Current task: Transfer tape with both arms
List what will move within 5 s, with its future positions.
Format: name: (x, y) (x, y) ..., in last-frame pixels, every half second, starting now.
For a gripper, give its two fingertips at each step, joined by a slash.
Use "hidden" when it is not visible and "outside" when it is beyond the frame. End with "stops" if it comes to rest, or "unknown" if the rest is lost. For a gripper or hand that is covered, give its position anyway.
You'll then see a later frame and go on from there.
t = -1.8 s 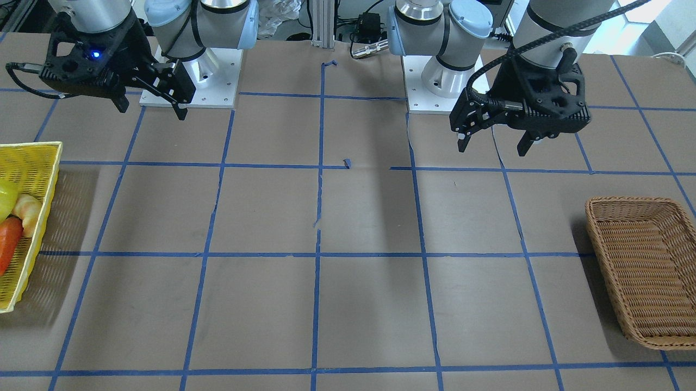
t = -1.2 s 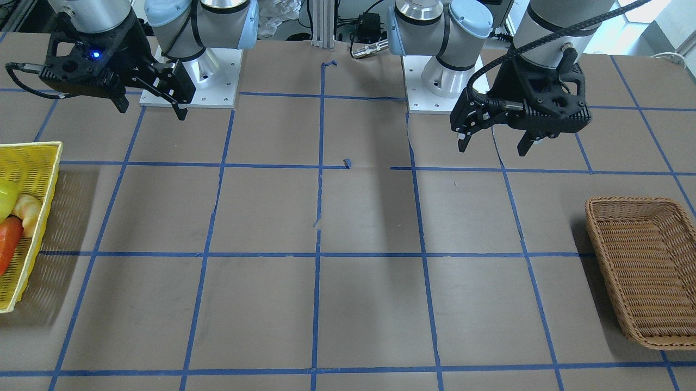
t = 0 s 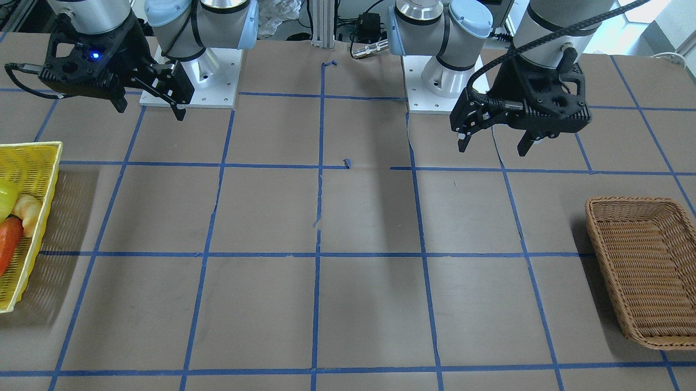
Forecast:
robot's right gripper: (181, 116)/(127, 108) (181, 116)/(127, 108) (181, 116)/(127, 109) (180, 116)/(127, 109) (182, 116)/(128, 109) (179, 118)/(125, 111) (130, 126)/(73, 124) (24, 138)/outside outside (4, 187)/outside (13, 198)/outside

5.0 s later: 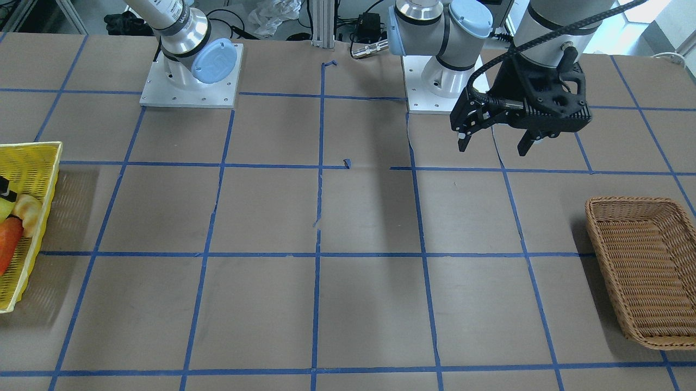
yellow tape roll: (1, 200) hidden hidden hidden (133, 227) (222, 238) (295, 247) (307, 248) (315, 249) stops
robot's left gripper: (517, 152)/(463, 148) (517, 152)/(463, 149) (518, 152)/(464, 149) (519, 152)/(464, 148) (519, 152)/(465, 148) (520, 152)/(465, 148) (521, 152)/(466, 149) (521, 152)/(466, 149) (521, 152)/(466, 149) (508, 158)/(455, 157) (443, 203)/(394, 202)
robot's right gripper: (14, 198)/outside (6, 193)/outside outside (57, 204)/(46, 204) (171, 220)/(160, 219) (279, 239)/(270, 237) (328, 250)/(319, 247) (340, 250)/(331, 248) (351, 248)/(320, 240) (313, 232)/(269, 223) (215, 197)/(165, 192)

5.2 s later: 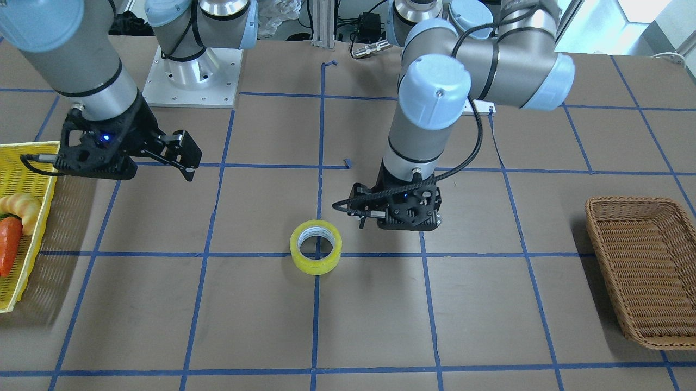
yellow tape roll: (315, 249) (315, 249) (316, 247) (347, 250) (405, 258) (502, 255) (627, 243) (665, 247) (660, 259) (654, 270) (654, 272)
robot's left gripper: (409, 225)/(363, 224) (367, 246)/(326, 243) (354, 252)/(326, 249) (344, 250)/(335, 249) (399, 262)/(388, 262) (554, 257)/(543, 257) (683, 239)/(672, 237) outside/(687, 261) (685, 272)/(674, 270) outside/(676, 255) (679, 219)/(626, 211)
robot's right gripper: (191, 177)/(139, 173) (181, 156)/(128, 152) (183, 155)/(130, 151) stops

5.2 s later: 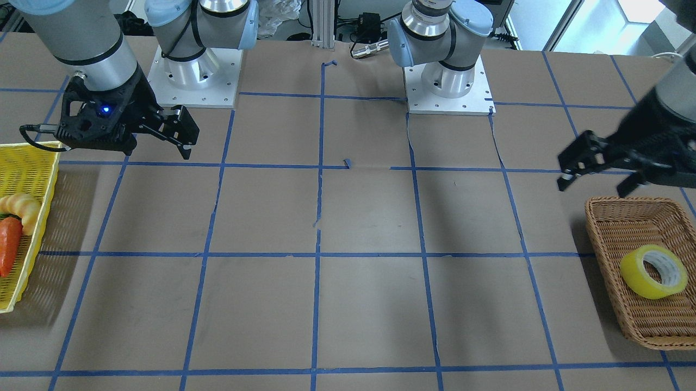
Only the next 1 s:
robot's left gripper: (617, 193)/(563, 187) (526, 148)/(472, 144) (519, 148)/(466, 147)

